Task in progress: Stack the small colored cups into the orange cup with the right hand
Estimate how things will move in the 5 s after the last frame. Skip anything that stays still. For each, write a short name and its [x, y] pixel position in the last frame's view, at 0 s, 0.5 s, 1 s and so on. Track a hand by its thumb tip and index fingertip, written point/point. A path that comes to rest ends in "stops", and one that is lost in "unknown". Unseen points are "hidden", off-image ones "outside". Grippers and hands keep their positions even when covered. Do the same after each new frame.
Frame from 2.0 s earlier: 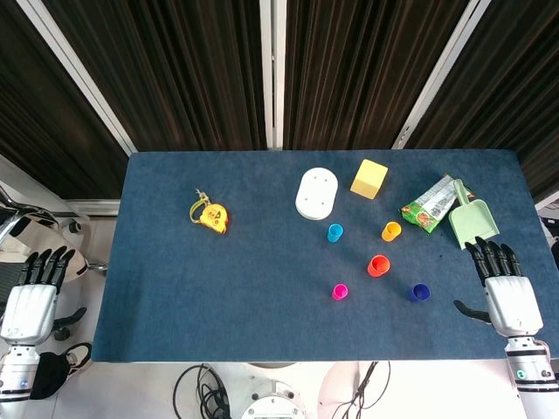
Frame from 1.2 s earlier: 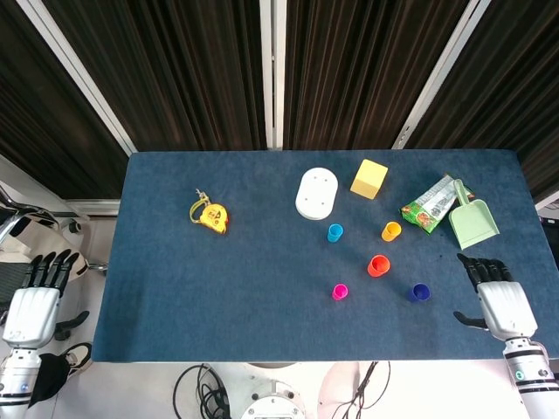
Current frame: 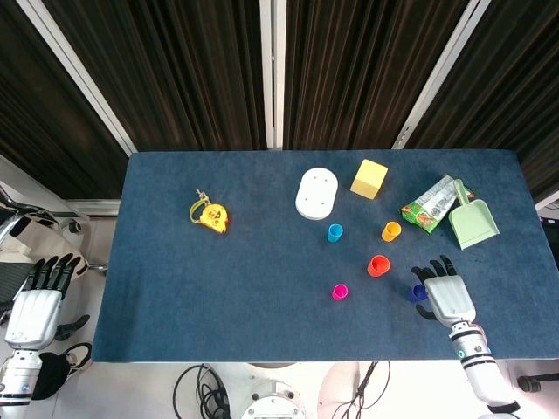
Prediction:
dark blue cup: [419, 293] [418, 292] [418, 290] [406, 267] [393, 259] [385, 261] [378, 265] stops
right robot hand: [417, 306]/[412, 270] [413, 302]/[411, 281] [412, 298]/[413, 278] [399, 275]/[401, 255] [388, 268]/[388, 248] [381, 269]/[379, 248] [384, 264]/[379, 234] [401, 242]/[398, 209] [391, 241]/[390, 213] [390, 239]/[391, 219] [385, 250]/[383, 229]

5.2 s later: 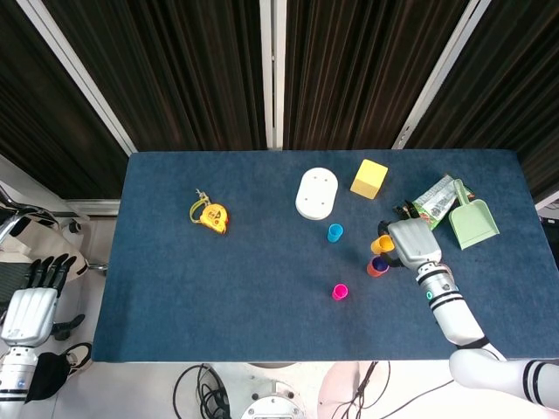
yellow cup: [383, 244] [383, 258] [381, 262] [378, 264] [378, 264] hidden hidden [378, 264] stops
light blue cup: [335, 233] [335, 233] [335, 233] [335, 233] [335, 233] [335, 233] [336, 232] [353, 234] [379, 248] [384, 259] [380, 262]
right robot hand: [383, 254]/[380, 233] [384, 267]/[381, 246] [384, 270]/[377, 243] [375, 259]/[365, 223] [351, 242]/[343, 209] [337, 241]/[331, 215] [335, 238]/[332, 219] [352, 241]/[349, 221] [379, 256]/[376, 236] [385, 266]/[382, 247] [382, 273]/[375, 243]

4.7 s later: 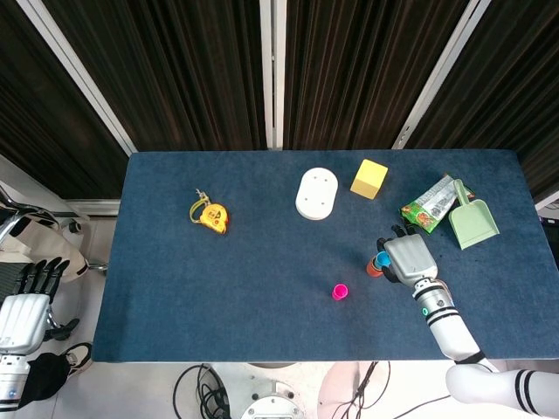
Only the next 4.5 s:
pink cup: [340, 292] [340, 292] [340, 292] [340, 292] [340, 292] [342, 288] [356, 270] [375, 257] [381, 261] [380, 263]
left robot hand: [79, 319]/[69, 261] [79, 319]/[70, 261] [78, 319]/[68, 261] [74, 321]/[62, 262] [71, 322]/[60, 264] [70, 323]/[57, 264] [72, 322]/[59, 263] stops
right robot hand: [383, 267]/[380, 249] [382, 277]/[371, 239] [355, 300]/[336, 264] [347, 306]/[329, 274] [340, 303]/[329, 280] [341, 296]/[333, 277] [354, 278]/[349, 259] [373, 265]/[371, 245] [379, 269]/[377, 249] [379, 271]/[376, 251]

